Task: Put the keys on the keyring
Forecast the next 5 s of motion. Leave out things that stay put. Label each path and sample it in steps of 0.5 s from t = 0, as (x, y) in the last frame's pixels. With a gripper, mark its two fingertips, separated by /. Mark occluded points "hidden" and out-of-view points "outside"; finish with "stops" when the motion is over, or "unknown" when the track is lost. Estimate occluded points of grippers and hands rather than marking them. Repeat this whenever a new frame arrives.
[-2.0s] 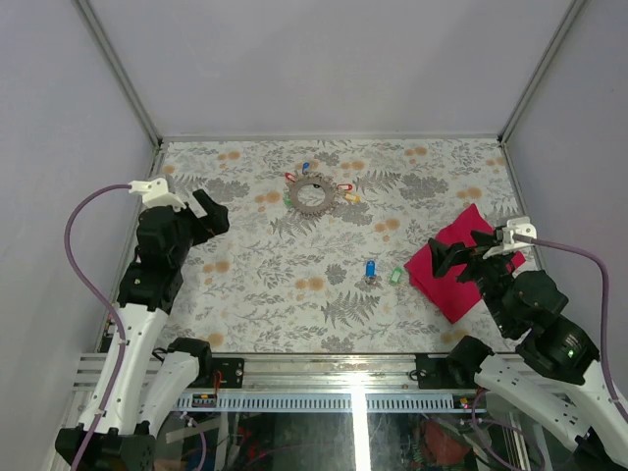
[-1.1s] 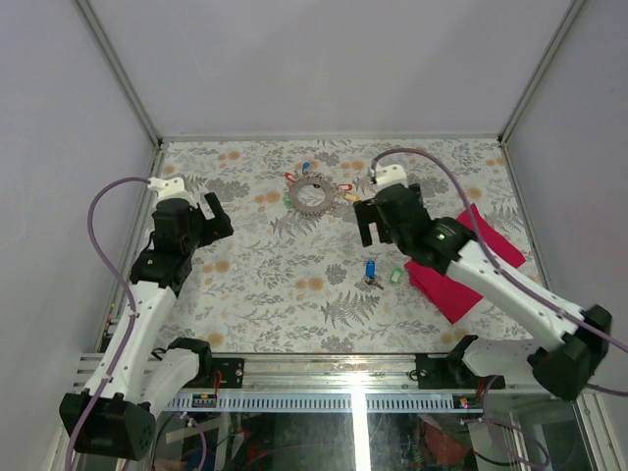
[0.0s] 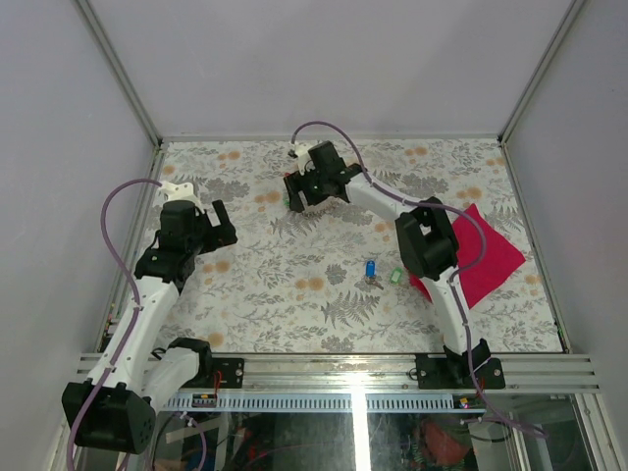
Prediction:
large metal keyring disc with tags: (312, 195) (312, 195) (314, 197) (325, 228) (332, 252) (332, 258) stops
robot's right gripper: (293, 209)/(311, 198) (288, 212)/(306, 200) (291, 217)/(306, 206) (315, 252)/(329, 243) (317, 279)/(330, 269) (313, 259)/(321, 251) (310, 274)/(318, 263) (309, 275)/(317, 264) (307, 276)/(314, 266) (308, 275)/(312, 269) (309, 274)/(309, 274)

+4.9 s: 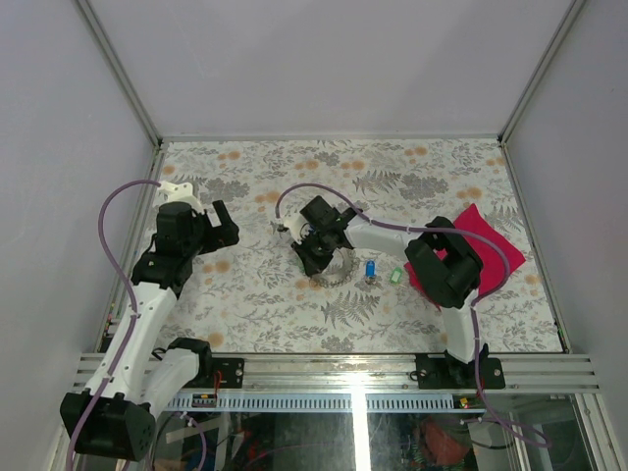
large metal keyring disc with tags: (331, 261) (316, 258) (313, 263) (314, 263) (316, 258) (317, 255) (322, 260) (325, 262) (323, 256) stops
robot's left gripper: (203, 235)/(237, 226) (214, 226)/(246, 222) (233, 210)/(257, 219) (255, 209)/(269, 223) (258, 206)/(275, 225) (277, 208)/(288, 223) (302, 217)/(308, 228) (313, 226)/(316, 237) (323, 237)/(324, 244) (325, 242)/(325, 243) (321, 232)/(323, 241)
robot's right gripper: (309, 274)/(309, 274) (303, 247)/(303, 247) (305, 241)/(305, 241) (311, 237)/(311, 237) (320, 222)/(320, 222) (323, 223)/(323, 223) (323, 230)/(323, 230) (325, 234)/(325, 234) (327, 229)/(327, 229) (328, 226)/(328, 226) (329, 224)/(329, 224)

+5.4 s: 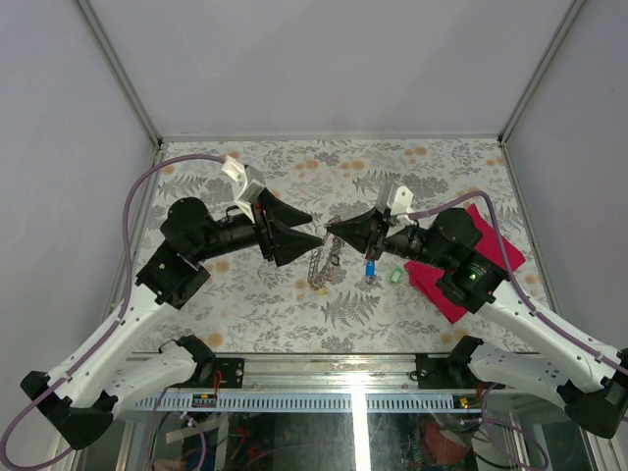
robot's left gripper: (315, 219)/(323, 238) (323, 230)/(325, 235) (318, 229)/(322, 240) (320, 231)/(324, 245) (322, 229)/(326, 243) (324, 234)/(325, 246) (322, 228)/(324, 239) (319, 219)/(324, 233) (323, 225)/(327, 237) (326, 229)/(327, 232) (321, 234)/(321, 234)

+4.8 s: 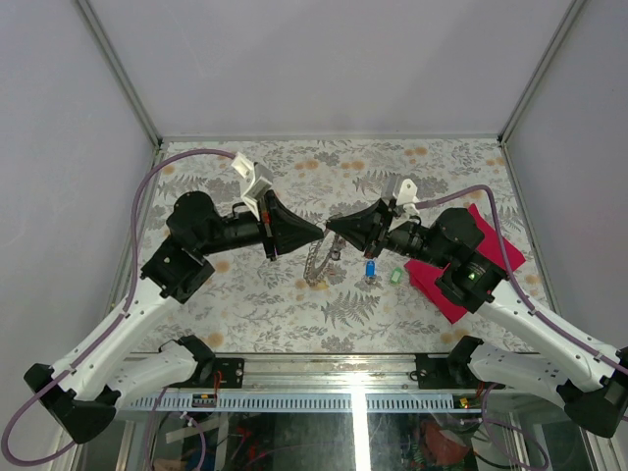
large metal keyring disc with tags: (323, 252) (323, 252) (323, 254) (322, 257) (322, 259) (321, 257) (321, 259) (322, 262) (321, 267) (323, 273) (326, 275)
robot's left gripper: (324, 231)/(324, 232) (320, 234)/(320, 234) (313, 217)/(320, 234) (323, 230)/(326, 236) (322, 231)/(322, 232) (319, 234)/(319, 234) (318, 233)/(320, 248) (311, 228)/(314, 241) (314, 232)/(316, 242) (317, 232)/(317, 242) (321, 236)/(321, 244)
robot's right gripper: (328, 222)/(328, 222) (328, 219)/(328, 219) (327, 225)/(327, 225) (327, 224)/(327, 224) (327, 224)/(327, 224) (326, 224)/(326, 224) (326, 218)/(326, 218) (325, 229)/(325, 229) (328, 242)/(328, 242) stops

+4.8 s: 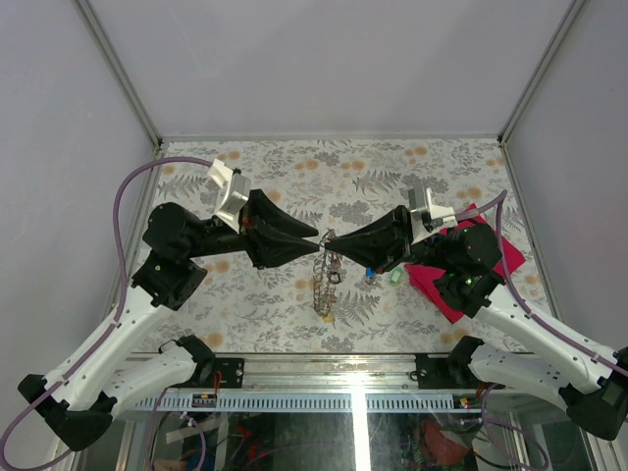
robot's left gripper: (320, 233)/(320, 244) (324, 240)/(323, 246) (324, 244)/(324, 245) (323, 252)/(323, 252) (322, 253)/(322, 253) (323, 252)/(323, 253) (313, 235)/(314, 250) (305, 233)/(307, 250) (309, 236)/(310, 250) stops
robot's right gripper: (327, 241)/(327, 241) (325, 242)/(325, 242) (325, 243)/(325, 243) (333, 249)/(333, 244) (330, 256)/(330, 247) (324, 252)/(324, 252) (326, 255)/(326, 255) (335, 257)/(335, 257) (330, 253)/(330, 253) (324, 246)/(324, 246) (321, 244)/(321, 244)

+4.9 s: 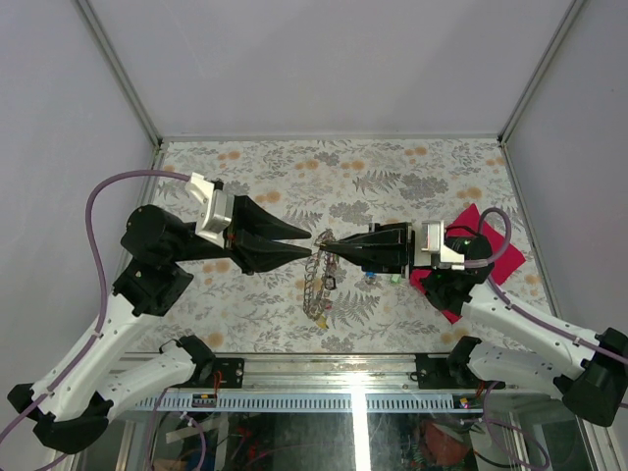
large metal keyring disc with tags: (320, 277) (316, 276) (314, 275) (314, 272) (316, 261) (319, 256) (319, 255) (315, 257) stops
robot's left gripper: (313, 237)/(312, 249) (315, 239)/(315, 245) (316, 242)/(315, 246) (315, 240)/(315, 240) (317, 228)/(317, 228) (319, 220)/(319, 220) (314, 222)/(314, 222) (311, 224)/(311, 224) stops
robot's right gripper: (322, 244)/(322, 244) (316, 245)/(316, 245) (316, 245)/(316, 245) (318, 246)/(318, 238) (346, 237)/(351, 224) (363, 249)/(372, 244) (385, 258)/(395, 257) (384, 277)/(397, 274) (383, 284)/(395, 278) (386, 283)/(390, 281) (379, 278)/(383, 277)

